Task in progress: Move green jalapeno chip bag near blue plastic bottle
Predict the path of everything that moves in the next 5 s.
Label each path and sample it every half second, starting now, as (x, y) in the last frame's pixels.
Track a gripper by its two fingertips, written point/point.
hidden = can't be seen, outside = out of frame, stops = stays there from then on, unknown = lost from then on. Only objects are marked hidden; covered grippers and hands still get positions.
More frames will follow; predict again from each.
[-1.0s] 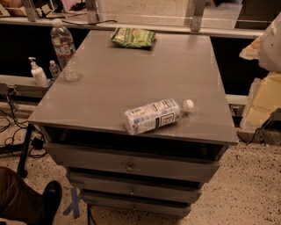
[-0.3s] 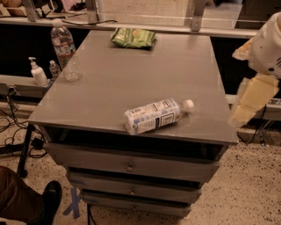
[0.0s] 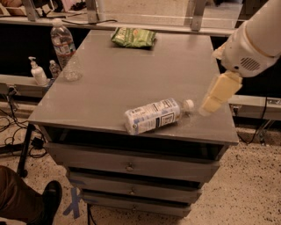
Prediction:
robot gripper with yellow fingers: (203, 112)/(214, 54) (172, 95)/(189, 49) (147, 76)/(167, 40) (143, 72)/(162, 38) (138, 62)/(156, 34) (133, 52)/(151, 30) (130, 48)/(147, 29) (130, 51)/(144, 31) (134, 49)/(141, 34) (141, 44)/(142, 37) (146, 39)/(148, 34)

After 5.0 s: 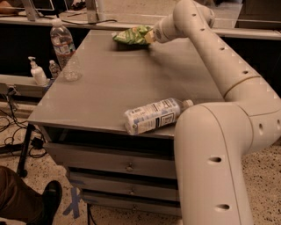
green jalapeno chip bag: (133, 36) (139, 39) (146, 45) (156, 54) (166, 62) (174, 69) (179, 74) (181, 78) (180, 80) (179, 85) (179, 85)
robot gripper with yellow fingers: (146, 39)/(148, 34) (153, 40)/(154, 35) (161, 45)/(162, 40) (173, 54)/(174, 48) (185, 62)/(187, 56) (195, 69)/(197, 63) (201, 75)/(204, 68) (203, 80)/(206, 71) (202, 83)/(205, 74) (198, 93)/(203, 73) (196, 97)/(208, 60)

